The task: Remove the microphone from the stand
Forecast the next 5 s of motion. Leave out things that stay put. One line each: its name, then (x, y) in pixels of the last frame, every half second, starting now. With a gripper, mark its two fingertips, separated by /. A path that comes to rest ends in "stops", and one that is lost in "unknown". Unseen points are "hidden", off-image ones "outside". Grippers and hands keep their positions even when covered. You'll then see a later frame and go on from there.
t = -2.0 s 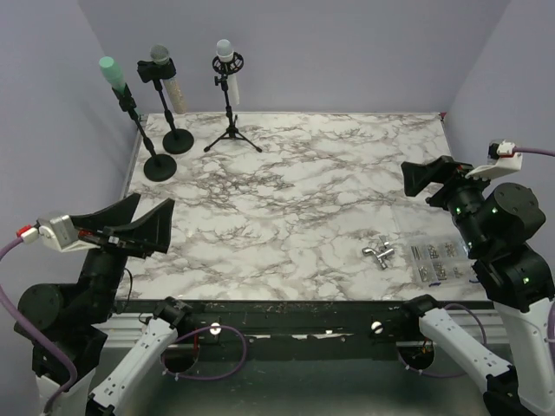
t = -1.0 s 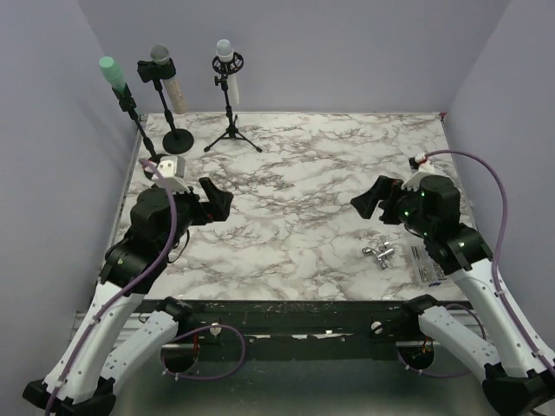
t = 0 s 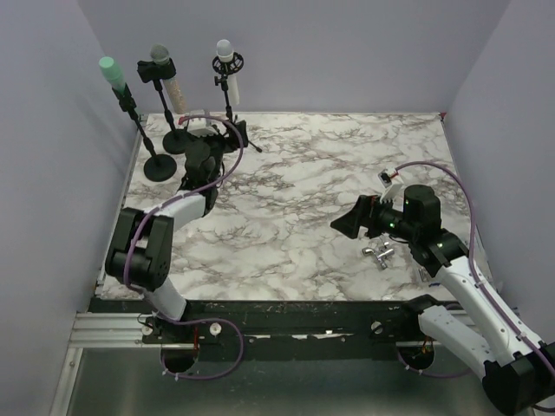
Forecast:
white microphone: (229, 71) (229, 71) (229, 71) (229, 72) (228, 85) (267, 114) (273, 146) (273, 153) stops
black tripod stand with ring mount: (231, 106) (231, 106) (231, 106) (232, 105) (232, 111) (262, 162) (269, 186) (273, 188) stops
robot's left gripper: (215, 124)/(242, 119) (215, 92)/(239, 89) (219, 85)/(239, 83) (226, 83)/(233, 81) (230, 104)/(239, 103) (261, 135)/(270, 136) (273, 173)/(280, 175) (274, 180)/(284, 182) (246, 187)/(272, 194) (214, 195)/(243, 206) (191, 168)/(227, 181)
robot's right gripper: (332, 223)/(352, 219) (330, 224)/(350, 221) (331, 223)/(352, 221) (331, 222)/(353, 221) (333, 220)/(355, 219) (336, 219)/(359, 219) (336, 215)/(357, 220) (301, 225)/(313, 237) (284, 200)/(292, 212) (278, 135)/(304, 127) (258, 148)/(287, 138)

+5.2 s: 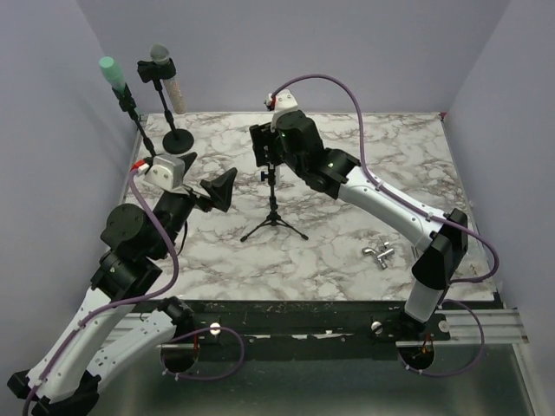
white microphone: (273, 153) (273, 149) (270, 128) (281, 98) (373, 91) hidden (377, 151) (367, 155) (362, 151) stops
robot's left gripper: (198, 153)/(235, 167) (194, 159)/(232, 173) (188, 158)/(228, 171) (189, 158)/(228, 170) (191, 158)/(229, 170) (194, 158)/(232, 170) (201, 159)/(238, 171) (207, 159)/(243, 173) (210, 160)/(245, 173) (206, 159)/(242, 172) (200, 159)/(237, 171)
robot's right gripper: (254, 147)/(281, 137) (258, 143)/(276, 136) (255, 120)/(275, 113) (283, 84)/(306, 79) (371, 96)/(396, 98) (380, 85)/(400, 86) (367, 130)/(383, 128) (358, 132)/(373, 130) (353, 135)/(366, 134) (347, 134)/(370, 132) (343, 123)/(369, 123)

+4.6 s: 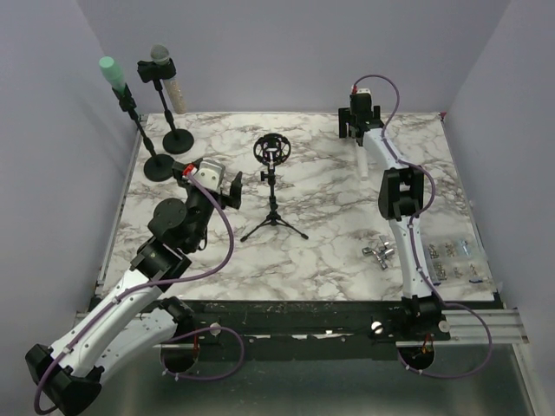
robot's right gripper: (346, 133)/(370, 132) (342, 112)/(370, 114) (319, 162)/(332, 176) (278, 213)/(278, 231) (273, 197)/(269, 215) (268, 204)/(268, 207) (267, 199)/(270, 201) (268, 198)/(274, 198) (270, 200)/(279, 198) (265, 204)/(293, 196) (270, 205)/(292, 199)

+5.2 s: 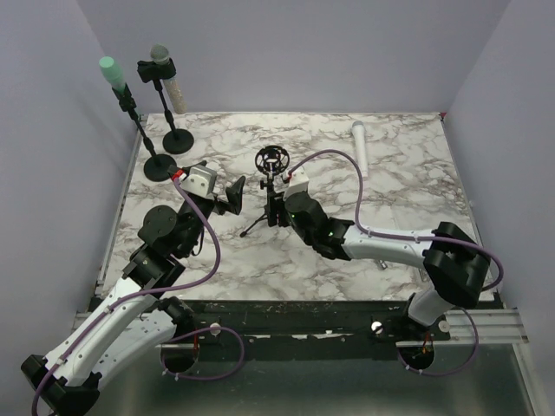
black tripod stand with ring mount: (272, 192) (276, 184) (284, 166) (304, 132) stops
robot's left gripper: (209, 162)/(244, 176) (206, 162)/(242, 176) (204, 162)/(240, 176) (206, 162)/(242, 176) (204, 162)/(240, 175) (199, 161)/(236, 173) (225, 169)/(256, 180) (175, 160)/(207, 156) (141, 134)/(171, 129) (133, 126)/(161, 120) (139, 126)/(148, 124)
robot's right gripper: (267, 205)/(285, 199) (264, 193)/(276, 189) (277, 165)/(284, 164) (297, 128)/(303, 127) (287, 130)/(312, 126) (301, 143)/(331, 142) (298, 201)/(321, 197) (297, 207)/(317, 200) (293, 207)/(312, 200) (292, 212)/(311, 207) (291, 214)/(310, 209)

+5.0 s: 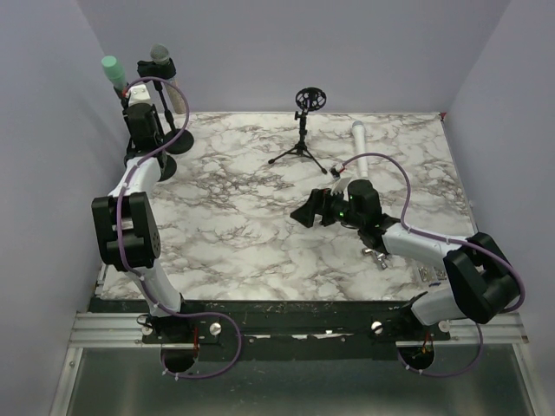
green microphone: (120, 82) (131, 82) (166, 107) (236, 133) (253, 142) stops
black round-base stand with clip: (147, 139) (151, 139) (186, 158) (241, 186) (252, 194) stops
robot's left gripper: (139, 126)/(148, 124) (146, 126)/(146, 126) (181, 147)/(182, 147) (247, 177)/(248, 177) (244, 182)/(263, 189) (221, 174)/(251, 187) (217, 156)/(249, 170) (194, 168)/(229, 180) (179, 170)/(216, 180) (182, 170)/(219, 181) (197, 170)/(231, 183)
robot's right gripper: (291, 214)/(310, 209) (292, 212)/(312, 207) (294, 207)/(315, 202) (297, 207)/(318, 203) (300, 207)/(322, 202) (300, 208)/(322, 203) (301, 206)/(323, 200) (291, 154)/(315, 142) (236, 143)/(264, 126) (235, 146)/(261, 132) (243, 139)/(257, 132)

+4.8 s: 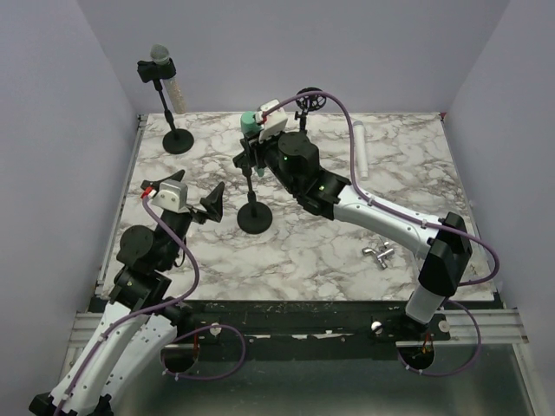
green microphone: (253, 141) (253, 141) (253, 140) (252, 141) (250, 129) (262, 99) (317, 118) (365, 149) hidden hidden (362, 179)
robot's left gripper: (187, 170)/(224, 182) (221, 174)/(246, 188) (232, 157)/(257, 170) (243, 156)/(247, 158) (242, 155)/(249, 159) (242, 156)/(249, 160) (241, 156)/(249, 160) (229, 152)/(257, 165) (218, 151)/(250, 164) (198, 152)/(233, 164) (193, 152)/(229, 163)
robot's right gripper: (243, 139)/(257, 132) (242, 138)/(256, 131) (241, 140)/(255, 132) (240, 140)/(253, 133) (238, 134)/(252, 127) (240, 87)/(257, 80) (326, 102)/(345, 99) (357, 151)/(375, 151) (365, 153)/(382, 153) (329, 167)/(342, 163) (348, 164)/(361, 163)

